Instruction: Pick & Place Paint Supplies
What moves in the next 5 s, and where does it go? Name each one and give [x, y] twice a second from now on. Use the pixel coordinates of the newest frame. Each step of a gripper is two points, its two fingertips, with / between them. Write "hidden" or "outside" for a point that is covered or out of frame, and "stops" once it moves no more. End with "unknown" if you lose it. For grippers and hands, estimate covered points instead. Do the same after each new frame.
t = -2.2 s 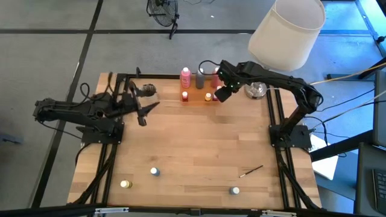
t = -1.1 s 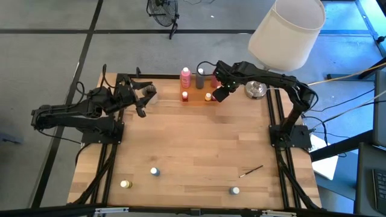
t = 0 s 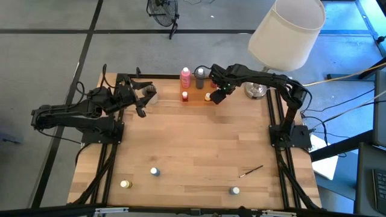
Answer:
robot's left gripper: [153, 82]/[157, 91] [153, 82]/[157, 91] [153, 83]/[157, 91] [153, 83]/[157, 91] [153, 83]/[157, 91] [156, 90]/[158, 99] [158, 105]/[156, 112] [154, 118]/[147, 123] [143, 145]/[135, 153] [145, 156]/[139, 166] [151, 158]/[147, 168]
robot's right gripper: [221, 96]/[225, 93] [221, 97]/[225, 93] [219, 98]/[223, 94] [219, 98]/[224, 94] [220, 95]/[225, 91] [226, 117]/[230, 112] [227, 136]/[230, 130] [222, 147]/[225, 140] [208, 166]/[213, 160] [208, 190]/[214, 185] [210, 187]/[215, 181]

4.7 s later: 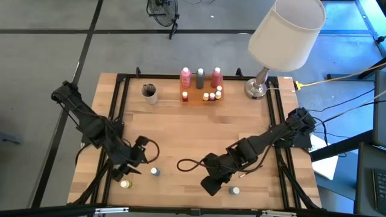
robot's left gripper: [148, 164]/[141, 173] [152, 162]/[149, 172] [151, 164]/[147, 173] [152, 167]/[149, 174] [157, 165]/[153, 173] [159, 169]/[154, 176] [159, 169]/[154, 176] [156, 169]/[154, 175] [154, 160]/[152, 166] [149, 153]/[148, 160] [158, 144]/[157, 151]
robot's right gripper: [209, 190]/[214, 185] [215, 190]/[220, 183] [217, 189]/[221, 181] [216, 188]/[220, 181] [217, 188]/[220, 180] [217, 187]/[221, 180] [217, 187]/[221, 179] [216, 185]/[220, 178] [215, 184]/[218, 175] [203, 161]/[207, 153] [212, 146]/[215, 138]

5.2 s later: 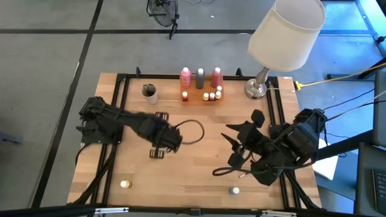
robot's left gripper: [164, 134]/[163, 140] [174, 98]/[172, 105] [181, 81]/[179, 86] [185, 84]/[183, 89] [186, 84]/[184, 89] [183, 82]/[182, 87] [182, 86]/[181, 91] [183, 87]/[181, 92] [184, 85]/[183, 90] stops
robot's right gripper: [221, 134]/[225, 126] [222, 118]/[227, 111] [220, 106]/[226, 99] [219, 100]/[225, 94] stops

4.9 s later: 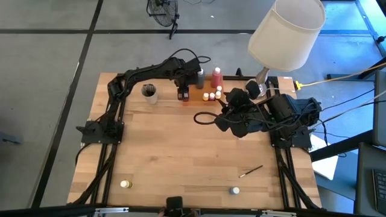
robot's right gripper: [218, 99]/[224, 93] [218, 99]/[224, 93] [219, 96]/[224, 90] [218, 100]/[221, 93] [217, 104]/[219, 96] stops

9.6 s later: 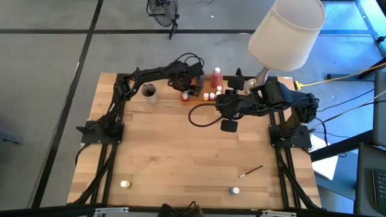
robot's left gripper: [183, 91]/[190, 94] [183, 92]/[191, 94] [183, 92]/[191, 94] [182, 88]/[190, 91] [177, 83]/[185, 86] [170, 75]/[175, 81] [161, 80]/[163, 89] [142, 116]/[142, 124] [142, 119]/[144, 128] [149, 133]/[149, 145] [147, 143]/[144, 155]
robot's right gripper: [217, 107]/[218, 99] [217, 107]/[218, 99] [217, 107]/[218, 99] [217, 107]/[219, 99] [217, 107]/[219, 99] [217, 106]/[219, 98] [215, 122]/[217, 115] [215, 140]/[217, 133] [233, 172]/[235, 165] [242, 191]/[247, 183] [232, 195]/[239, 186]

